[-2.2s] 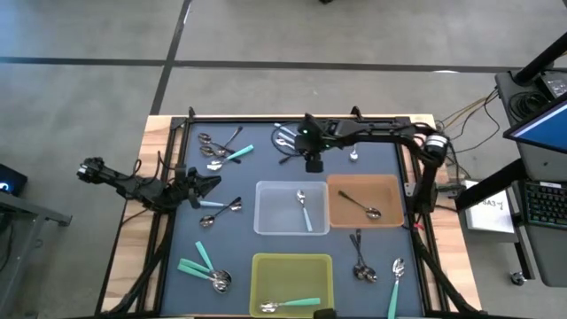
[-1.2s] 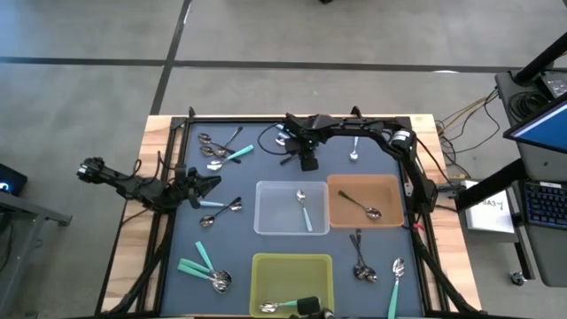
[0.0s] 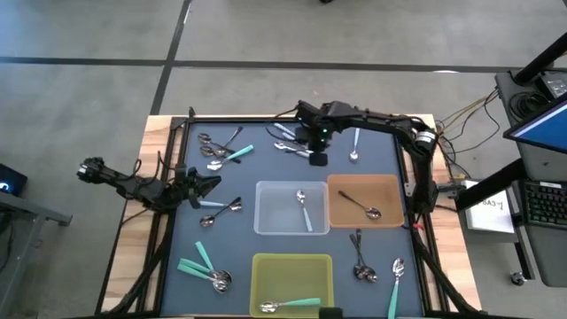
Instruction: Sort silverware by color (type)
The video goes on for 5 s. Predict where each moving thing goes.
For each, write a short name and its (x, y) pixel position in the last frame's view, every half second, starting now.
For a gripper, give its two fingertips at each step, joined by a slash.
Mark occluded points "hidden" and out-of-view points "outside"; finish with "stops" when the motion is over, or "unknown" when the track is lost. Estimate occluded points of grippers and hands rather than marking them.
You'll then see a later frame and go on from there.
black metal spoon: (307, 144) (337, 162) (359, 180) (366, 196) (371, 197) stops
blue-handled spoon: (355, 145) hidden hidden (355, 145) hidden hidden (355, 145) (354, 144) (339, 142) (320, 152) (304, 169)
robot's right gripper: (311, 150)/(311, 150) (344, 161)/(344, 161) (362, 188)/(362, 188) (364, 197)/(364, 197) (354, 168)/(358, 164) (352, 148)/(357, 146) (351, 149)/(356, 147) (353, 149)/(354, 148) (339, 138)/(339, 138) (314, 163)/(315, 163) (302, 177)/(302, 177)

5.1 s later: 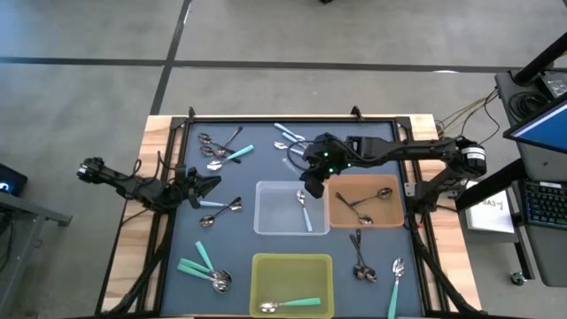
blue-handled spoon: (300, 172) (294, 193) (290, 200) (287, 206) stops
blue-handled spoon: (292, 150) (292, 150) (292, 150) (292, 150) (292, 150) (292, 150) (292, 152) (281, 152) (283, 171) (287, 195) (291, 201)
robot's right gripper: (300, 180)/(301, 179) (297, 197)/(298, 196) (290, 197)/(291, 194) (291, 165)/(293, 161) (295, 157)/(299, 151) (297, 157)/(299, 152) (298, 153)/(298, 152) (288, 152)/(288, 151) (289, 188)/(289, 187) (299, 206)/(299, 204) (302, 208)/(303, 202)

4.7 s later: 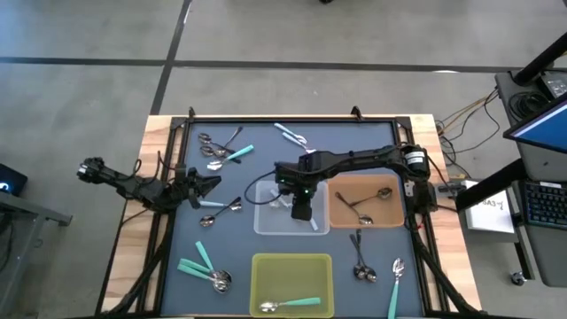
black metal spoon: (359, 256) (359, 256) (359, 256) (359, 256) hidden hidden hidden hidden hidden hidden (344, 252)
robot's right gripper: (298, 207)/(298, 202) (312, 209)/(312, 204) (330, 209)/(333, 206) (355, 244)/(358, 243) (358, 262)/(362, 262) (358, 263)/(361, 262) (356, 263)/(360, 262) (352, 267)/(356, 267) (354, 266)/(358, 265) (354, 261)/(357, 261) (352, 260)/(352, 260)

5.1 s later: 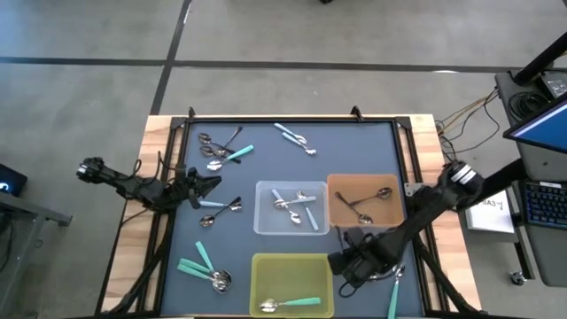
black metal spoon: (344, 252) (353, 212) (359, 195) (361, 190) stops
green-handled spoon: (395, 289) (395, 289) (395, 289) (395, 289) (395, 289) hidden (395, 289) (388, 289) (372, 276) (350, 271) (326, 275)
robot's right gripper: (346, 258)/(346, 258) (354, 221)/(354, 221) (363, 200)/(365, 199) (368, 230)/(374, 228) (369, 261)/(372, 260) (392, 291)/(400, 290) (393, 299)/(402, 297) (390, 297)/(395, 296) (386, 287)/(388, 287) (322, 263)/(323, 262) (297, 279)/(297, 276)

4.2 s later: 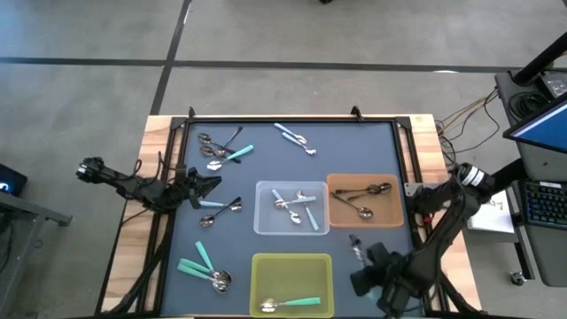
green-handled spoon: (365, 269) (341, 273) (316, 276) (291, 280) (289, 286) (287, 292) stops
robot's left gripper: (221, 178)/(221, 179) (221, 178)/(221, 179) (221, 178)/(222, 179) (221, 178)/(222, 179) (221, 177)/(221, 178) (221, 177)/(221, 178) (221, 178)/(222, 179) (228, 202)/(228, 204) (215, 205)/(216, 207) (218, 213)/(219, 215) (219, 210)/(221, 212)
robot's right gripper: (362, 273)/(364, 272) (300, 269)/(301, 267) (296, 280)/(296, 276) (298, 277)/(300, 270) (296, 280)/(298, 272) (296, 279)/(298, 272) (297, 276)/(299, 269) (316, 257)/(319, 251) (321, 242)/(325, 235) (330, 233)/(334, 227) (330, 233)/(334, 226)

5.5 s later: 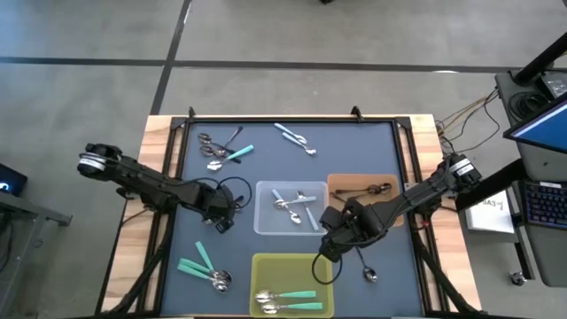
black metal spoon: (222, 211) (233, 209) (261, 187) (276, 186) (286, 185) (290, 183) (292, 182) (293, 182) (319, 176) (349, 193) (363, 203)
robot's left gripper: (221, 211)/(221, 212) (234, 210)/(234, 210) (260, 189)/(260, 189) (279, 185)/(279, 185) (283, 187)/(283, 187) (288, 185)/(288, 185) (291, 184)/(291, 184) (291, 184)/(291, 184) (291, 182)/(292, 185) (285, 178)/(287, 181) (251, 177)/(252, 179)
robot's right gripper: (330, 233)/(334, 227) (330, 232)/(333, 226) (322, 204)/(327, 199) (306, 182)/(312, 179) (301, 184)/(305, 182) (299, 179)/(303, 178) (297, 176)/(301, 174) (299, 173)/(299, 172) (316, 165)/(316, 165) (363, 178)/(363, 178) (370, 187)/(371, 185)

